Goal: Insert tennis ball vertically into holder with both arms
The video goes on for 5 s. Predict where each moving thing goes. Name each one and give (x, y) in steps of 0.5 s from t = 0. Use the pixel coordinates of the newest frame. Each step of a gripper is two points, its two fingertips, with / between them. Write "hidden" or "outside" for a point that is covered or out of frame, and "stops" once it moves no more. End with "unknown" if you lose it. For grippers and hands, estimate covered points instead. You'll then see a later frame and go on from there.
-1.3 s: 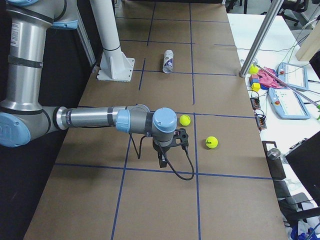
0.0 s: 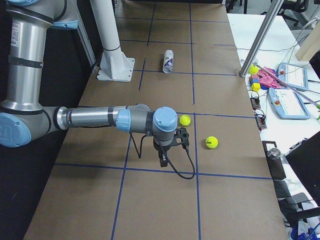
robot's left gripper: outside outside/(182, 1) (192, 14)/(184, 17) (189, 30)/(179, 33) (179, 43)/(169, 46) (175, 54)/(164, 57) (174, 58)/(163, 60) (171, 60)/(160, 62) (171, 64)/(160, 66) (172, 67)/(162, 69) (173, 69)/(163, 70)

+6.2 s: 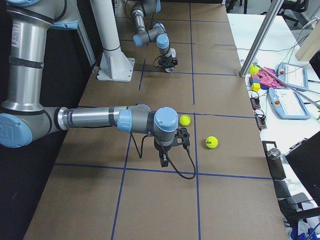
clear tennis ball can: (170, 60) (174, 54) (177, 49) (181, 46) (182, 49) (182, 51) (183, 54) (181, 57) (180, 60) stops
robot's left gripper: (173, 68)/(166, 69) (177, 61)/(170, 63) (185, 51)/(177, 53) (186, 47)/(179, 49) (186, 40)/(178, 42) (188, 45)/(180, 47) (187, 50)/(179, 51) (184, 54)/(177, 55) stops
robot's right gripper: (160, 145)/(163, 163) (160, 145)/(163, 163) (160, 145)/(163, 163) (161, 145)/(164, 162) (161, 145)/(164, 162) (161, 145)/(164, 162) (161, 145)/(164, 162) (161, 144)/(164, 162) (161, 144)/(164, 162) (161, 144)/(164, 162) (165, 140)/(168, 157)

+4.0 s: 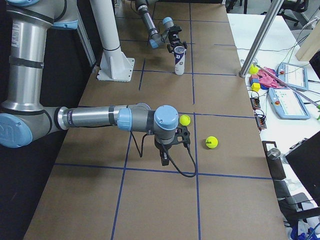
yellow tennis ball: (185, 120) (185, 120) (185, 120) (185, 120) (185, 120) (185, 120) (185, 119) (185, 117) (185, 115) (185, 108) (185, 88)
robot's right gripper: (161, 144)/(164, 162) (161, 144)/(164, 162) (166, 139)/(169, 156) (176, 121)/(179, 136) (181, 113)/(186, 126) (187, 114)/(192, 125) (186, 110)/(190, 121) (184, 113)/(188, 123) (184, 116)/(187, 123) (185, 106)/(187, 113) (185, 85)/(187, 92)

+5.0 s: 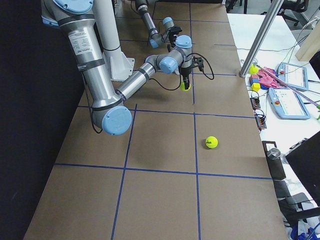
yellow tennis ball: (186, 86) (184, 71) (182, 57) (180, 42) (180, 42) (181, 43) (181, 44) hidden hidden hidden hidden
robot's right gripper: (185, 83)/(187, 90) (182, 63)/(182, 70) (180, 48)/(179, 54) (181, 39)/(180, 45) (184, 38)/(183, 43) (183, 40)/(182, 45) (183, 42)/(182, 47) (183, 42)/(182, 47) (182, 40)/(181, 47) (183, 39)/(181, 47) (189, 47)/(190, 55)

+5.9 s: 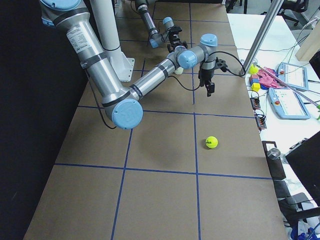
yellow tennis ball: (211, 143) (211, 143) (212, 142) (212, 141) (212, 140) (213, 130) (210, 104) (199, 82) (188, 60) (180, 43) (181, 43)
robot's right gripper: (203, 93)/(210, 102) (210, 122)/(219, 132) (211, 134)/(220, 144) (208, 136)/(217, 146) (207, 139)/(214, 147) (211, 124)/(217, 132) (208, 94)/(211, 102) (195, 69)/(196, 76) (183, 48)/(182, 54) (179, 40)/(178, 46) (181, 39)/(180, 45)

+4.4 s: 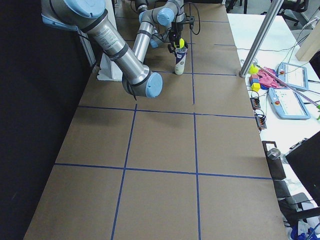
robot's left gripper: (186, 55)/(177, 57) (186, 55)/(177, 57) (185, 55)/(177, 57) (185, 55)/(177, 57) (185, 55)/(177, 57) (186, 52)/(176, 55) (188, 47)/(178, 50) (197, 39)/(187, 42) (206, 33)/(197, 37) (210, 25)/(203, 31) (213, 18)/(208, 24)
robot's right gripper: (179, 41)/(178, 47) (181, 39)/(180, 45) (182, 41)/(181, 47) (182, 40)/(181, 48) (181, 39)/(180, 47) (181, 42)/(182, 50) (184, 50)/(186, 58) (190, 61)/(193, 70) (194, 82)/(200, 91) (191, 106)/(199, 117) (180, 126)/(189, 140)

